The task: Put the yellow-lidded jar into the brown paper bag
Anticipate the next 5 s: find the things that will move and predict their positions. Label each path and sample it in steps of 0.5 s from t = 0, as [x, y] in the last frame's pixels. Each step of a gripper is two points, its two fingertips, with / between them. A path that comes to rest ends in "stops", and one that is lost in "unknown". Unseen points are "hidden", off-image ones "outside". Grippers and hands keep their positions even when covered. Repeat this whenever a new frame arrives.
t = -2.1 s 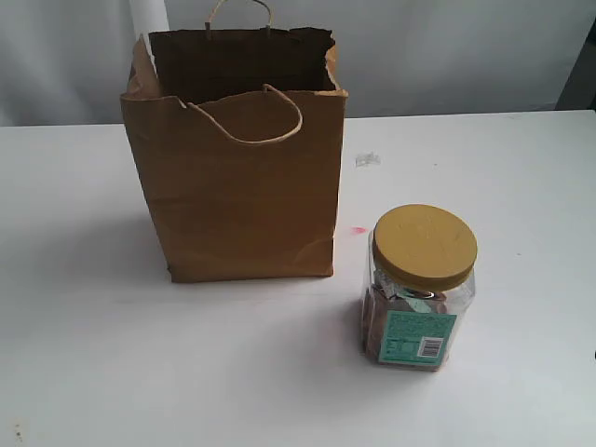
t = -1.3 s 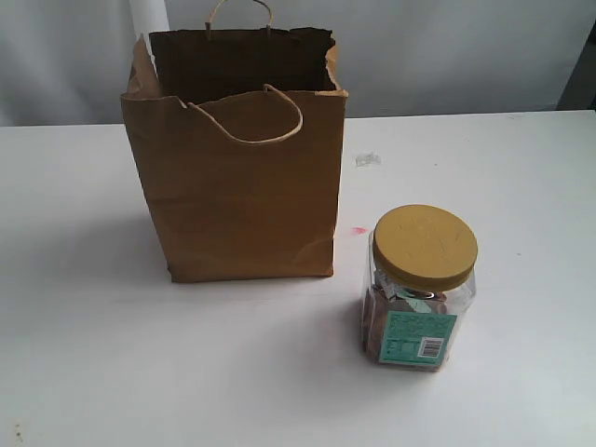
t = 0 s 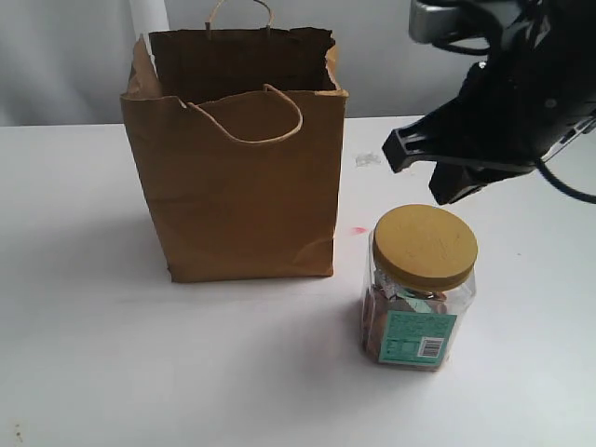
yellow-lidded clear jar: [419, 287] [419, 287] [419, 287] [419, 287] [419, 287] [421, 287] [423, 287] [424, 287] [431, 237] [425, 39] [395, 7]
robot's right gripper: [441, 191]/[441, 191] [428, 206]/[439, 203] [377, 208]/[479, 190] [369, 199]/[473, 188] [369, 219]/[468, 205] [372, 241]/[470, 231] [376, 239]/[467, 232] [376, 239]/[466, 231] [385, 183]/[485, 178] outside outside

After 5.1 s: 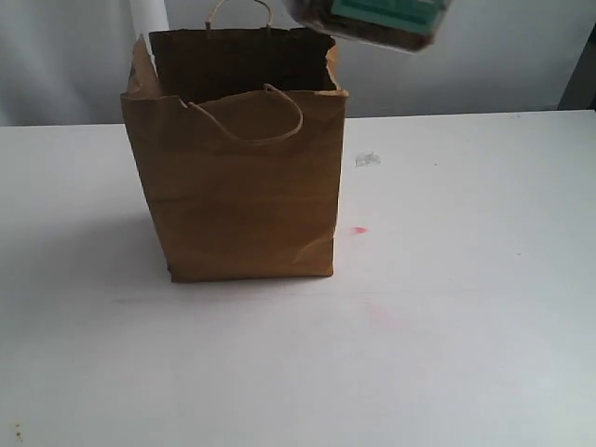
yellow-lidded clear jar: [389, 0] [264, 0] [228, 9] [233, 40] [250, 101] [255, 162] hidden hidden hidden hidden hidden
robot's right gripper: outside outside outside outside [195, 55]/[274, 45] [217, 136]/[287, 121] [214, 145]/[283, 130] [213, 144]/[281, 129] [202, 158]/[277, 146] [183, 107]/[268, 105] [172, 28]/[242, 39]

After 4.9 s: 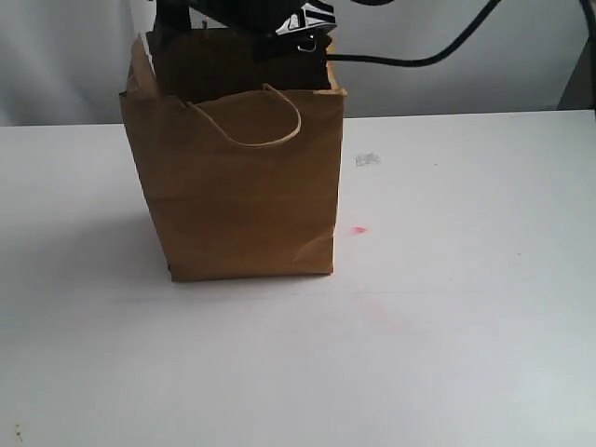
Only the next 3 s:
robot's right gripper: [160, 37]/[252, 51] [257, 14]/[257, 14] [455, 23]/[455, 23] outside outside outside outside

